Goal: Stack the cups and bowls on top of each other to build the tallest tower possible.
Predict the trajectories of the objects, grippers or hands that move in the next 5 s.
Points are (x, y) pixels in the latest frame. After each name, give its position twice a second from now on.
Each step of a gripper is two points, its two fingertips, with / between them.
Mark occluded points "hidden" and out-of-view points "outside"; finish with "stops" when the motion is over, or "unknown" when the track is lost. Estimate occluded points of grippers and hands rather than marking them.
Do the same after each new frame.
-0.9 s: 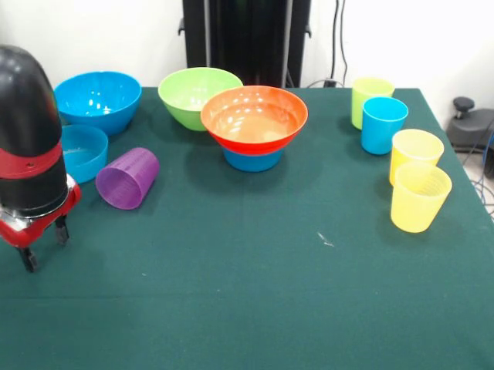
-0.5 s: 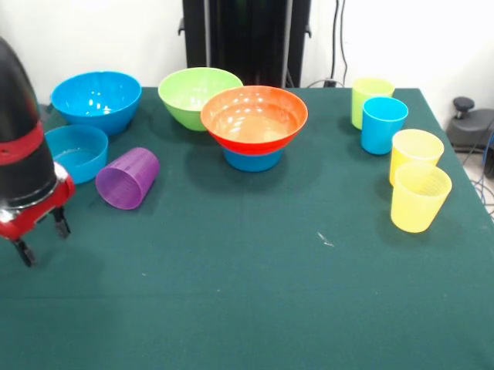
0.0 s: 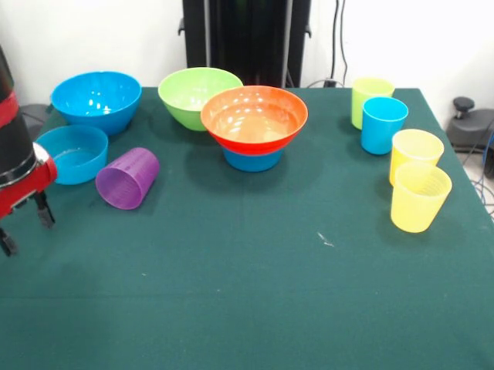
gripper: (49, 228)/(22, 249) (42, 214)/(14, 234) (52, 205)/(24, 225) (74, 180)/(50, 202) (94, 155)/(74, 177) (101, 148)/(82, 171) (101, 148)/(82, 171) (102, 148)/(83, 171) (103, 149)/(85, 172) (111, 154)/(94, 177) (117, 157)/(100, 180)

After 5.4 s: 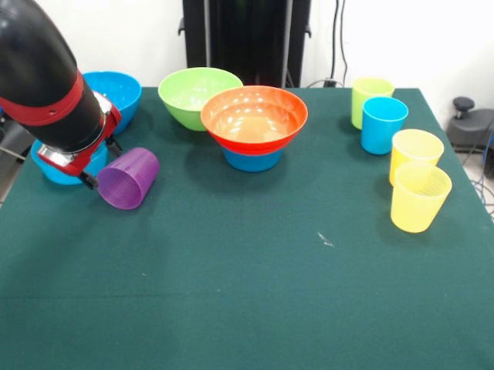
gripper: (117, 157)/(100, 180) (116, 157)/(99, 180) (122, 160)/(105, 183) (127, 162)/(111, 185) (125, 162)/(109, 184) (125, 160)/(110, 183) (125, 160)/(110, 183) (124, 159)/(108, 182) (124, 155)/(109, 178) (129, 148)/(115, 170) (132, 147)/(118, 168)

